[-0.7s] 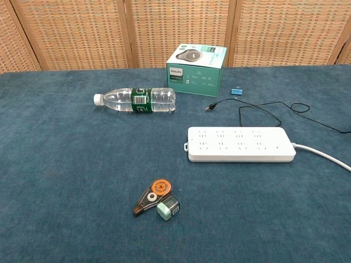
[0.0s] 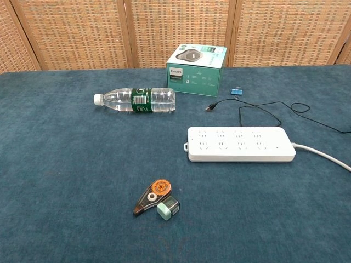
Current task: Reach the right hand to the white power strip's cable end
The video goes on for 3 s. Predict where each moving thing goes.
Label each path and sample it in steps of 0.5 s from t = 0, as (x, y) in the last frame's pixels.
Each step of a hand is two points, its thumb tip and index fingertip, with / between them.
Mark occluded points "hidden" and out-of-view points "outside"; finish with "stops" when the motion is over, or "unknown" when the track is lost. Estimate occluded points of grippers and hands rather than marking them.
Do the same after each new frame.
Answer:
robot hand: outside (348, 119)/(311, 113) (313, 130)/(282, 130) (302, 133)/(277, 136) (297, 135)/(274, 138) (295, 136)/(272, 139) (295, 108)/(270, 110)

